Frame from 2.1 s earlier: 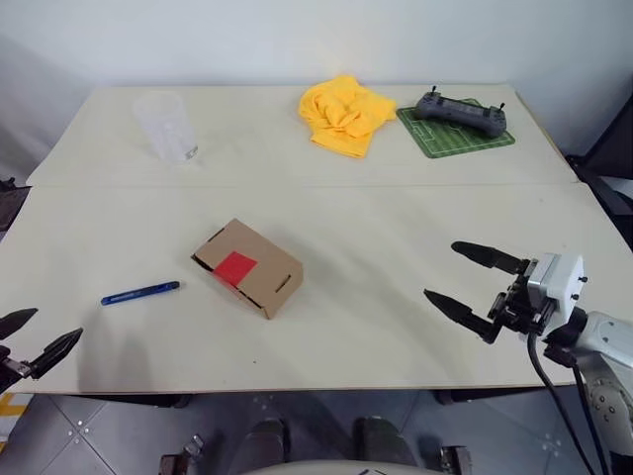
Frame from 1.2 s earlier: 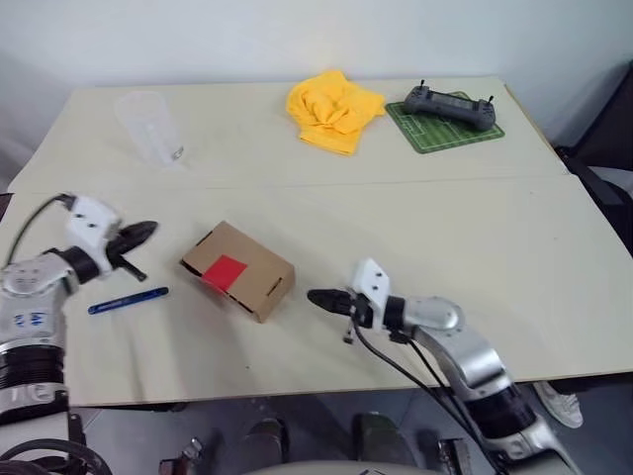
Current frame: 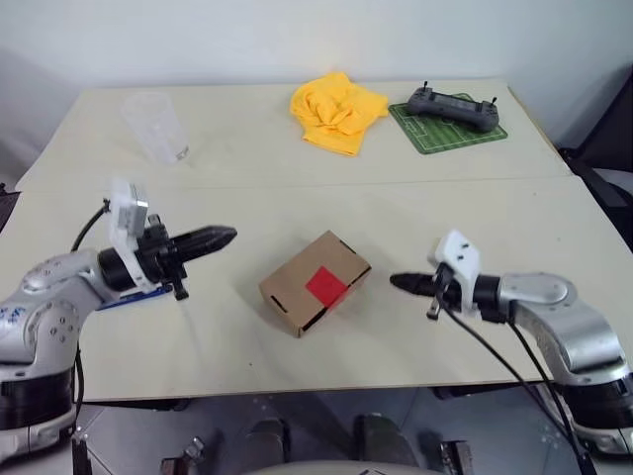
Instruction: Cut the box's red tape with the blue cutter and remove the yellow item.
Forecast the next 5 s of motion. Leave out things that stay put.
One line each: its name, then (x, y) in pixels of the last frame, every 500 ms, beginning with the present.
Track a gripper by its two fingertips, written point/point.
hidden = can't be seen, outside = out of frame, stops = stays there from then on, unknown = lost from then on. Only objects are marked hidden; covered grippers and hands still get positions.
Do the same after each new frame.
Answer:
cardboard box with red tape: (315, 283) (328, 277) (343, 268) (353, 267) stops
blue cutter: (133, 296) (133, 296) (133, 296) (136, 295) (133, 298) (130, 302) (132, 302) (140, 300) (149, 298) (163, 300) (162, 300)
left gripper: (236, 231)/(234, 236) (270, 250)/(268, 254) (302, 278)/(300, 282) (266, 285)/(267, 294) (204, 285)/(211, 306) (142, 286)/(156, 318) (125, 289)/(137, 321) (136, 293)/(144, 313) (147, 297)/(150, 305) (160, 295)/(163, 305) (158, 289)/(161, 303)
right gripper: (391, 277)/(391, 281) (377, 276)/(377, 280) (373, 250)/(373, 255) (385, 240)/(386, 254) (381, 258)/(383, 298) (377, 277)/(380, 342) (376, 283)/(379, 359) stops

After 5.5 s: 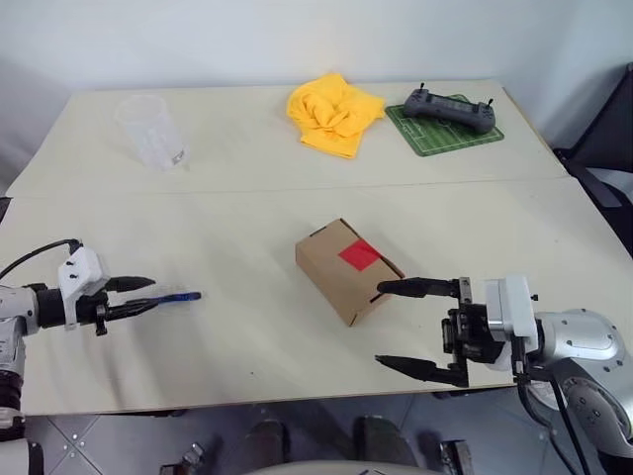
blue cutter: (161, 300) (161, 301) (161, 301) (166, 298) (171, 293) (174, 291) (173, 289) (183, 294) (224, 328) (283, 344) (330, 351)
left gripper: (155, 282)/(160, 302) (150, 286)/(156, 305) (145, 294)/(147, 314) (150, 291)/(153, 314) (155, 288)/(159, 318) (158, 287)/(162, 315) (160, 288)/(162, 299) (170, 297)/(171, 305) (213, 325)/(209, 336) (271, 341)/(267, 351) (316, 348)/(314, 357)
right gripper: (377, 287)/(375, 357) (375, 289)/(372, 359) (375, 290)/(372, 359) (373, 292)/(371, 362) (372, 291)/(370, 362) (371, 291)/(368, 362) (370, 289)/(367, 359) (374, 285)/(370, 356) (399, 266)/(392, 337) (398, 292)/(394, 343) (394, 327)/(393, 349)

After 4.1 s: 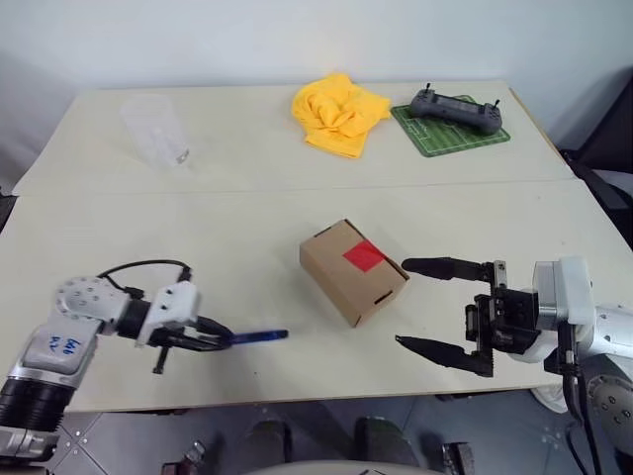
blue cutter: (244, 338) (292, 345) (340, 352) (362, 355) (363, 354) (375, 350) (402, 340) (413, 334) (415, 332) (413, 328) (407, 330)
left gripper: (234, 335)/(230, 345) (280, 342)/(277, 352) (325, 350)/(323, 359) (347, 352)/(345, 361) (349, 352)/(346, 360) (355, 346)/(353, 354) (369, 332)/(366, 339) (382, 324)/(379, 332) (383, 323)/(380, 332) (381, 321)/(379, 330) (376, 300)/(373, 337)
right gripper: (402, 264)/(395, 337) (397, 299)/(394, 344) (393, 333)/(393, 351) (379, 350)/(380, 356) (356, 351)/(357, 358) (369, 344)/(366, 357) (427, 326)/(415, 355) (398, 327)/(391, 341) (383, 328)/(380, 334) (380, 324)/(379, 329) (391, 326)/(390, 331)

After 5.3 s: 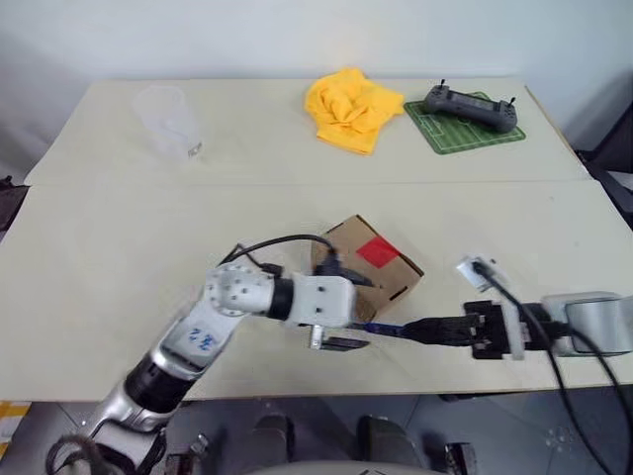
blue cutter: (403, 332) (477, 285) (462, 233) (427, 223) (426, 229) (426, 240) (422, 228) (420, 232) (429, 239) (424, 242) (435, 251)
left gripper: (374, 285)/(369, 343) (284, 286)/(288, 319) (344, 239)/(342, 244) (355, 238)/(353, 243) (361, 245)/(359, 250) (361, 246)/(359, 251) (361, 246)/(359, 251) (361, 247)/(359, 252) (360, 247)/(358, 252) (360, 248)/(358, 253) (369, 252)/(367, 257)
right gripper: (401, 328)/(400, 333) (488, 282)/(486, 289) (462, 231)/(461, 237) (419, 219)/(418, 225) (418, 226)/(417, 232) (419, 237)/(418, 242) (414, 225)/(413, 231) (412, 229)/(411, 235) (421, 237)/(420, 242) (416, 239)/(415, 245) (427, 252)/(426, 258)

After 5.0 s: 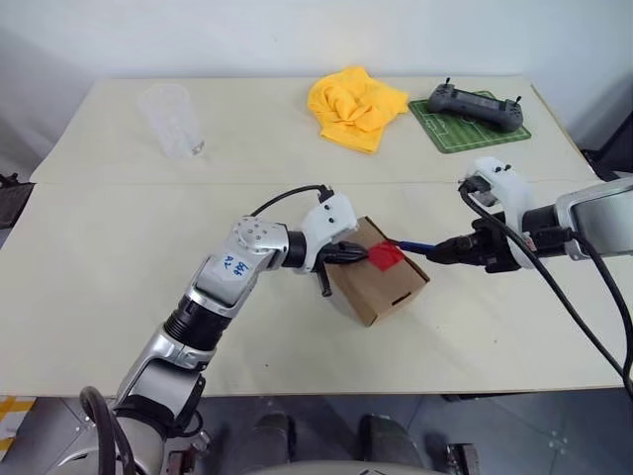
blue cutter: (435, 251) (439, 257) (440, 261) (429, 255) (431, 258) (444, 267) (458, 282) (466, 285) (514, 246) (512, 252) (503, 265)
left gripper: (369, 252)/(367, 257) (371, 253)/(369, 258) (371, 253)/(369, 258) (370, 251)/(368, 256) (373, 253)/(371, 258) (373, 254)/(371, 259) (373, 254)/(371, 259) (372, 254)/(370, 259) (366, 250)/(364, 255) (304, 250)/(303, 254) (265, 294)/(263, 298)
right gripper: (427, 252)/(426, 258) (433, 261)/(432, 267) (434, 268)/(433, 274) (424, 264)/(423, 270) (425, 270)/(424, 276) (438, 282)/(437, 288) (453, 297)/(452, 304) (460, 301)/(459, 308) (504, 263)/(502, 268) (506, 266)/(504, 271) (513, 229)/(498, 251)

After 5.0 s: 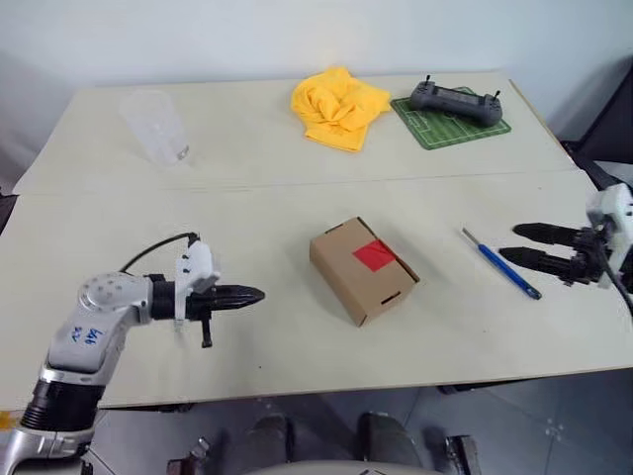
cardboard box with red tape: (364, 271) (359, 271) (327, 283) stops
left gripper: (265, 294)/(263, 298) (320, 277)/(318, 281) (294, 283)/(292, 288) (288, 291)/(286, 295) (315, 274)/(313, 279) (330, 272)/(328, 276) (332, 275)/(330, 279) stops
right gripper: (513, 229)/(498, 251) (392, 259)/(392, 264) (362, 288)/(362, 294) (360, 289)/(359, 294) (372, 274)/(353, 288) (371, 277)/(348, 291) (375, 280)/(353, 292) (377, 274)/(352, 288) (379, 256)/(350, 279) (382, 259)/(356, 281) (379, 262)/(353, 279)

